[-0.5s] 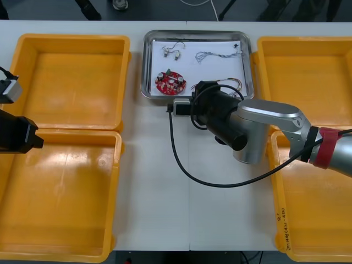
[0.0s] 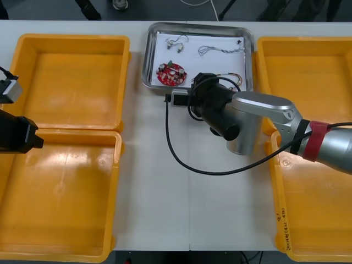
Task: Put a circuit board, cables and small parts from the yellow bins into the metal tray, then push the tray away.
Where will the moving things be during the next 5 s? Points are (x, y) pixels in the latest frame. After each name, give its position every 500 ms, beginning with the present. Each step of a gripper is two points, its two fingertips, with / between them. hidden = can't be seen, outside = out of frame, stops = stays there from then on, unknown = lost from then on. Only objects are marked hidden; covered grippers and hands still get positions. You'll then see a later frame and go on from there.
metal tray: (198, 57) (196, 55) (194, 53) (192, 51) stops
right gripper: (202, 87)/(202, 92) (200, 85)/(200, 89) (198, 82)/(198, 87) (196, 79)/(196, 84) (196, 80)/(196, 85) (197, 84)/(197, 89) (199, 92)/(198, 98) (225, 108)/(223, 113) (267, 128)/(264, 132) outside outside

